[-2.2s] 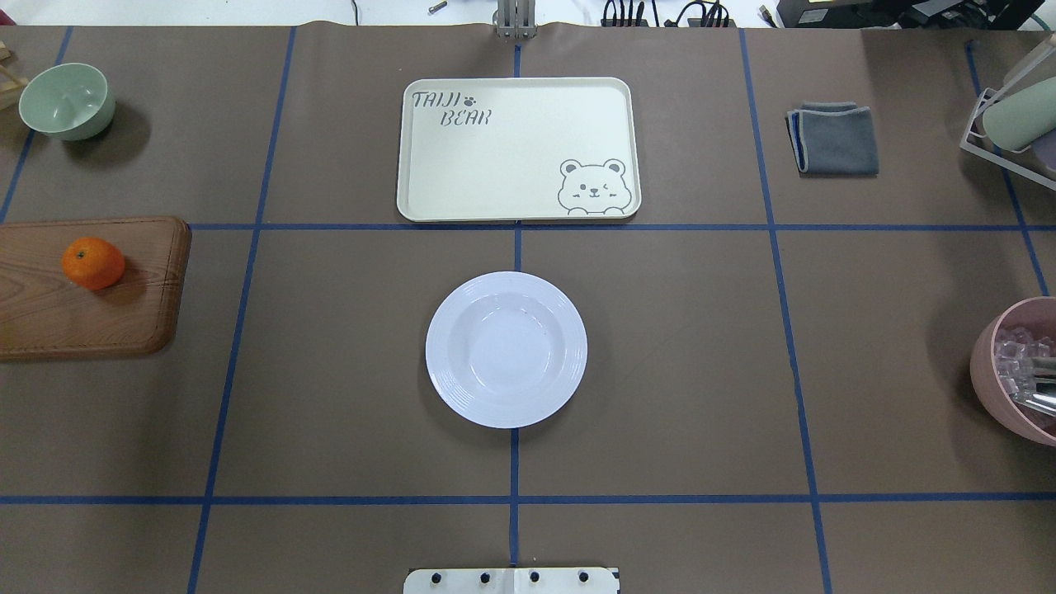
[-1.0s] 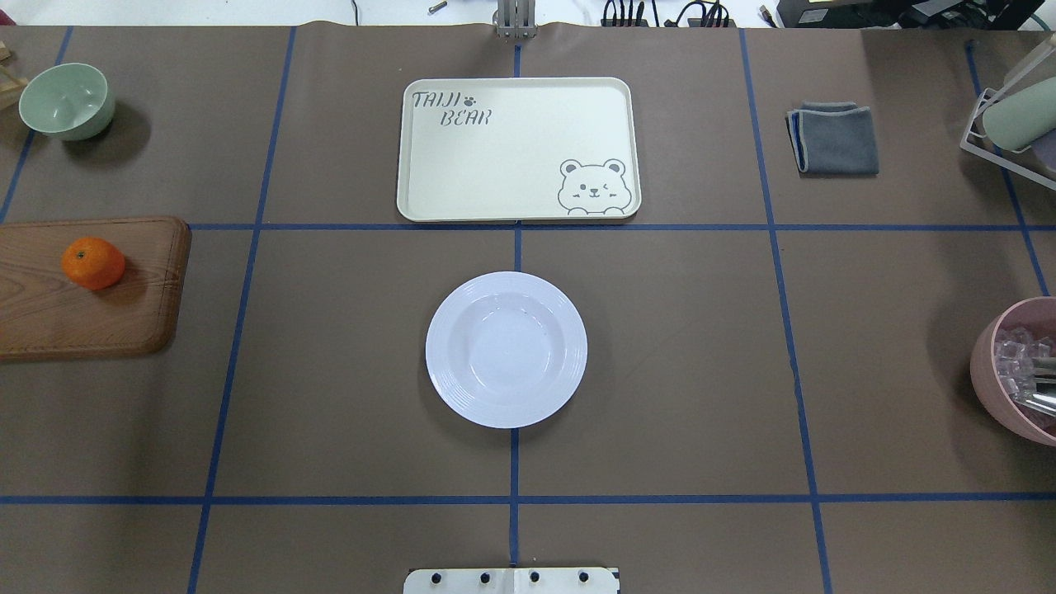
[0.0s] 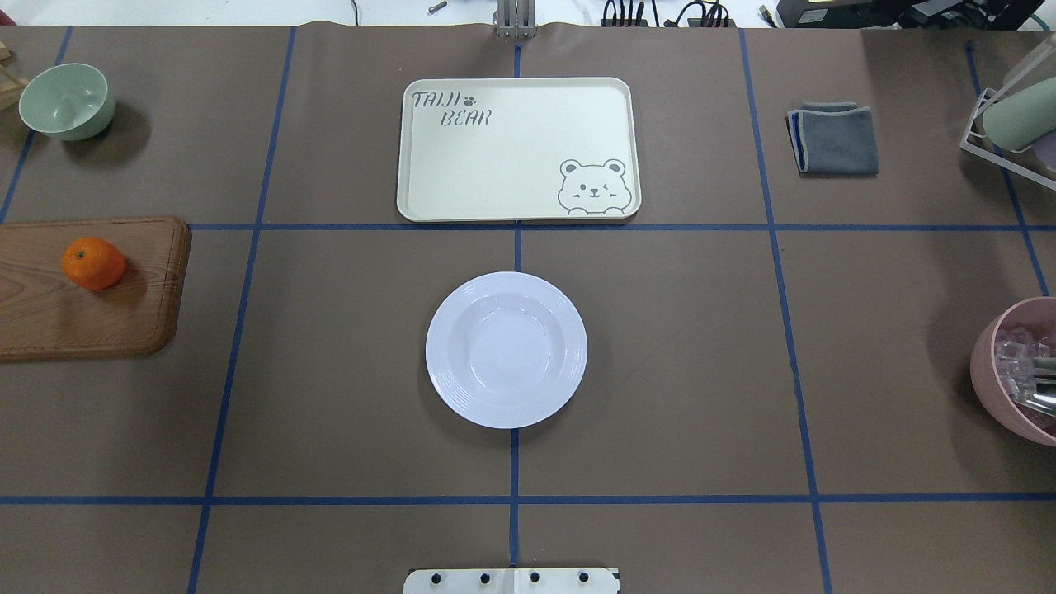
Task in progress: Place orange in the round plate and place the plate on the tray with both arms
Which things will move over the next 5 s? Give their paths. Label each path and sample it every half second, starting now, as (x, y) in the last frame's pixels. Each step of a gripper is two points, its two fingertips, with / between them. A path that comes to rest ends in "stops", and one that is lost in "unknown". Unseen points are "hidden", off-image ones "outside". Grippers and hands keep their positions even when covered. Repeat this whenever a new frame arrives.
orange: (92, 262) (92, 262) (92, 262) (92, 262) (92, 262) (92, 262) (115, 255) (157, 240) (200, 225) (389, 275) (456, 307)
robot's left gripper: outside outside/(69, 193) (45, 232)/(113, 225) (48, 245)/(115, 239) (49, 248)/(114, 243) (52, 257)/(117, 252) (66, 269)/(126, 265) (91, 275)/(138, 271) (168, 237)/(221, 223) (369, 288)/(419, 268) (475, 325)/(520, 304)

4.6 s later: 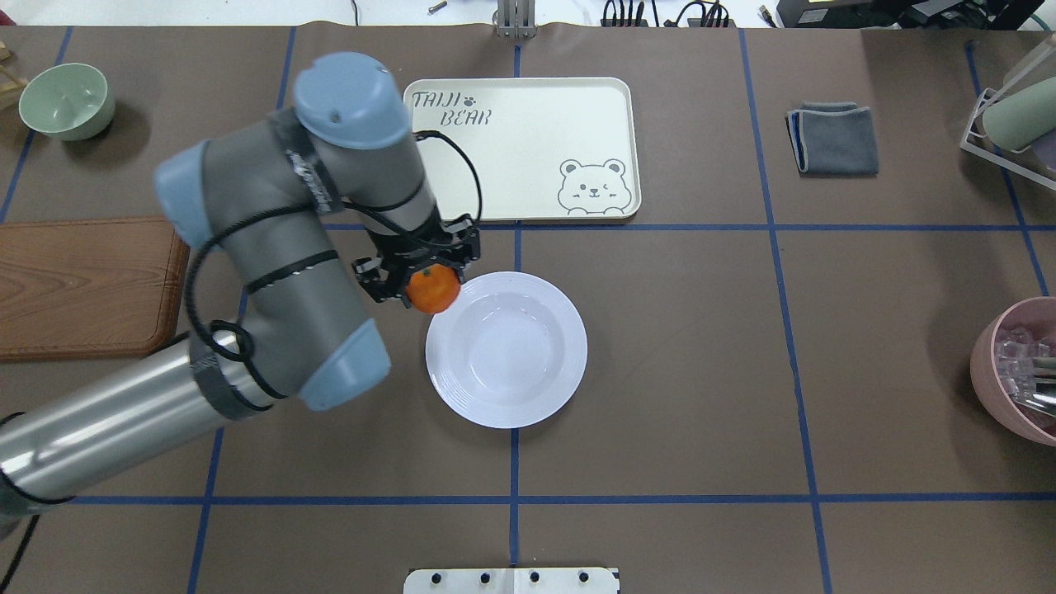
orange: (432, 287) (463, 312) (494, 337) (505, 346) (505, 346) (505, 346) (505, 346) (505, 346) (505, 346) (504, 346) (487, 318)
white round plate: (507, 350) (507, 350) (507, 350) (507, 350) (507, 350) (507, 350) (507, 350) (507, 350) (507, 350) (504, 350) (491, 325)
robot's left gripper: (408, 298)/(456, 278) (477, 330)/(521, 310) (478, 347)/(521, 328) (468, 353)/(527, 331) (358, 265)/(427, 257) (204, 168)/(278, 172) (114, 126)/(193, 133) (102, 127)/(181, 134) stops
robot's right gripper: outside outside outside outside (914, 209)/(967, 217) (706, 226)/(748, 246) (596, 277)/(633, 304) (560, 317)/(596, 344) (549, 329)/(584, 355) (523, 334)/(560, 360) (512, 333)/(546, 358)

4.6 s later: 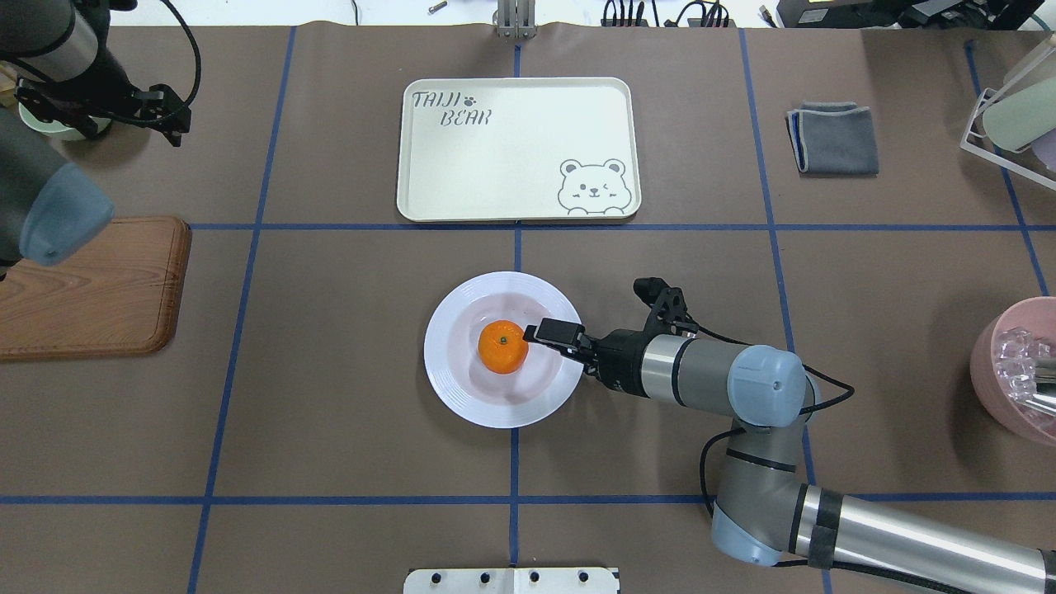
orange: (503, 346) (482, 310) (461, 273) (445, 231) (469, 144) (482, 109) (489, 109) stops
white round plate: (503, 350) (487, 318) (471, 286) (459, 247) (480, 157) (492, 121) (497, 123) stops
robot's left gripper: (97, 132)/(175, 139) (96, 132)/(175, 140) (73, 119)/(154, 126) (44, 113)/(127, 122) (42, 112)/(125, 121) (38, 109)/(122, 118) (37, 109)/(121, 118) (1, 89)/(88, 97) outside outside outside
robot's right gripper: (519, 335)/(556, 360) (513, 334)/(540, 355) (507, 328)/(510, 331) (511, 252)/(513, 256) (525, 158)/(527, 162) (528, 127)/(530, 131) (530, 129)/(550, 150) (639, 132)/(699, 149) (921, 147)/(985, 135) outside outside

